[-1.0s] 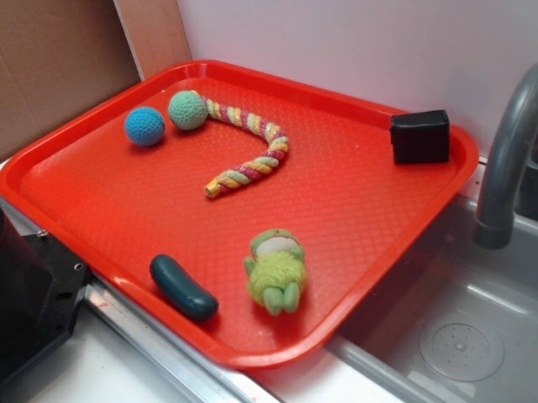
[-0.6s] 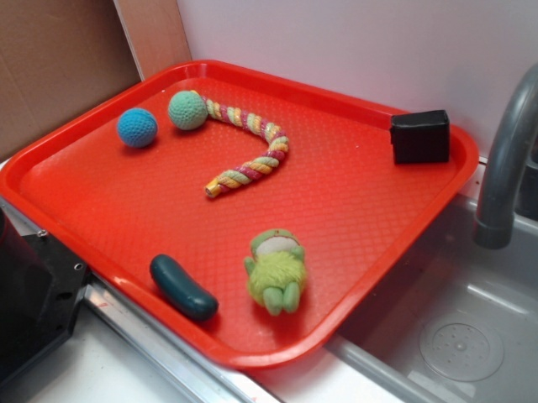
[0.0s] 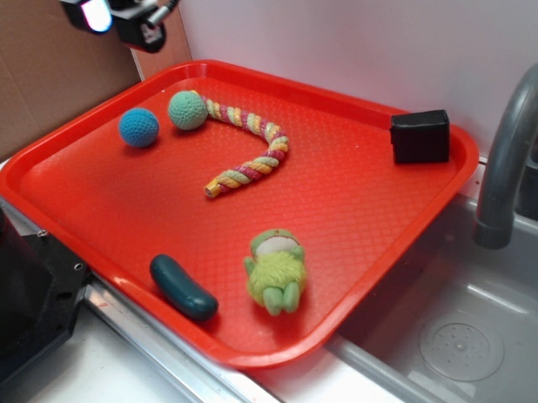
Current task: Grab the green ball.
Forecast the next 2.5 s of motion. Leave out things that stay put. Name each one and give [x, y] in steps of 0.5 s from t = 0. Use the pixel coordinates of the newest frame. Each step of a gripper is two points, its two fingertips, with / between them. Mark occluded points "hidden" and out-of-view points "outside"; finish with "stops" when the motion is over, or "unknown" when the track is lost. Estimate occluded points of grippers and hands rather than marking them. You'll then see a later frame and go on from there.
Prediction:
green ball: [187, 110] [187, 110] [189, 113] [193, 110] [177, 103] [128, 80]
blue ball: [139, 128] [139, 128] [150, 123] [151, 114] [134, 116] [101, 126]
robot's right gripper: [110, 34]/[153, 48] [150, 91]/[185, 109] [186, 120]/[220, 140] [200, 130]/[231, 150] [203, 134]/[224, 146] [159, 97]/[177, 107]

